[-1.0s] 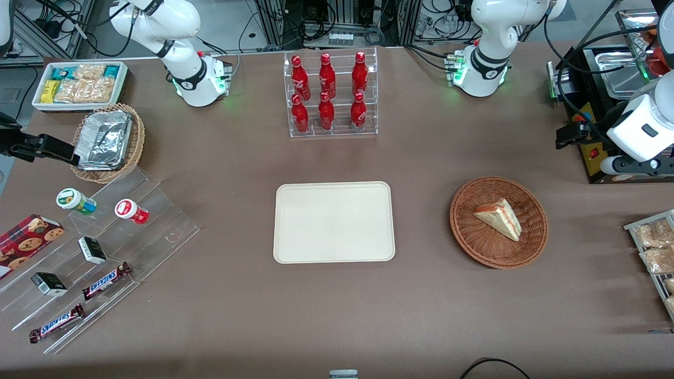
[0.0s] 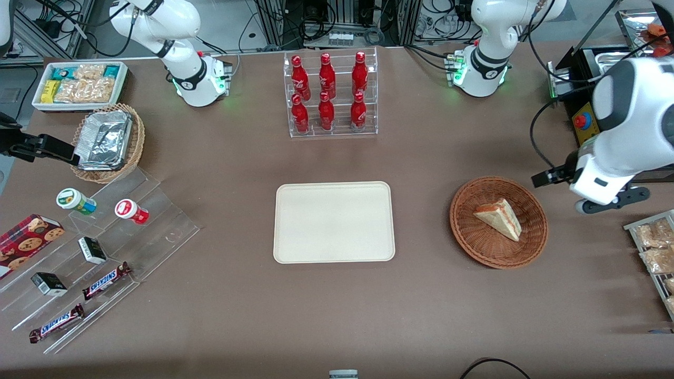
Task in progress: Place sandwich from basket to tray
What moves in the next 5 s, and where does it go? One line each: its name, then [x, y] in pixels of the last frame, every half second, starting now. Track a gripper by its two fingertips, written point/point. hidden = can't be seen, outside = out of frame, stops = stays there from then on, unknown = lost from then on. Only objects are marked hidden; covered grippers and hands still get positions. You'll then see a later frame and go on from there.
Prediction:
triangular sandwich: [500, 219] [500, 219] [500, 219] [500, 219] [500, 219] [493, 217] [454, 209] [378, 211] [347, 215] [333, 216] [332, 216]
gripper: [537, 183]/[572, 173] [519, 203]/[540, 182] [503, 214]/[519, 193] [496, 219]/[511, 198] [495, 220]/[503, 205] [490, 213]/[495, 206] [451, 197]/[456, 194] [372, 194]/[378, 192] [339, 202]/[344, 201] [331, 205]/[337, 204] [323, 207]/[343, 205]

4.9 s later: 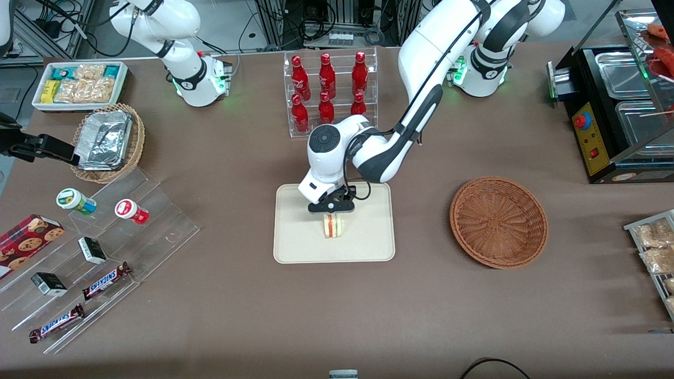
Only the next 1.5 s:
gripper: [327, 206]/[341, 205] [333, 208]/[362, 203] [390, 191]/[424, 179] [461, 169]/[500, 158]

